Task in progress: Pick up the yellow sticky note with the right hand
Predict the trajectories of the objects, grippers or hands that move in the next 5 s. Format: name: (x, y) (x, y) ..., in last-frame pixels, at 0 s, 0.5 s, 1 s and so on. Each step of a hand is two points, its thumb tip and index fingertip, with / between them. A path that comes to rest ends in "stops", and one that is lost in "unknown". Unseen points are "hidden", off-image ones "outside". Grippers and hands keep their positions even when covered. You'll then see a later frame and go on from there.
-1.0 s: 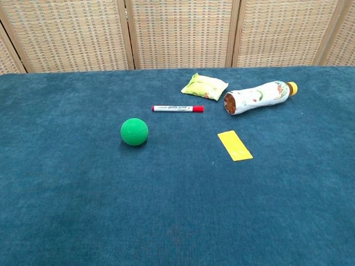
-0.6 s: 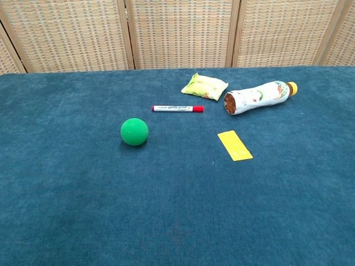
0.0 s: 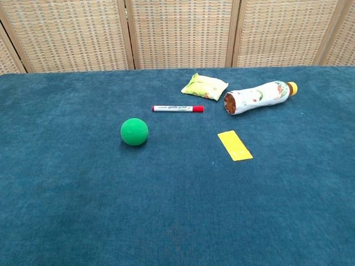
right hand: outside outside outside outside (256, 154)/(241, 95) (246, 157)/(234, 100) (246, 159)/(234, 104) (241, 161)/(232, 108) (239, 140)/(232, 93) (243, 130)/(237, 76) (249, 153)/(240, 93)

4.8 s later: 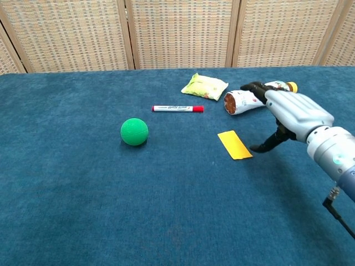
yellow sticky note: (235, 145) (235, 145) (235, 145) (234, 144) (234, 144) (234, 143) (233, 143) (231, 138) (227, 127) (223, 111) (233, 104)
right hand: (251, 148)/(241, 88) (246, 160)/(237, 102) (241, 160)/(235, 105) (241, 157)/(240, 131) (242, 156)/(243, 143) (243, 154)/(244, 147) (242, 148)/(241, 145) (235, 137)/(234, 133) (225, 118)/(224, 114) (219, 97)/(218, 94) (236, 86)/(235, 82)

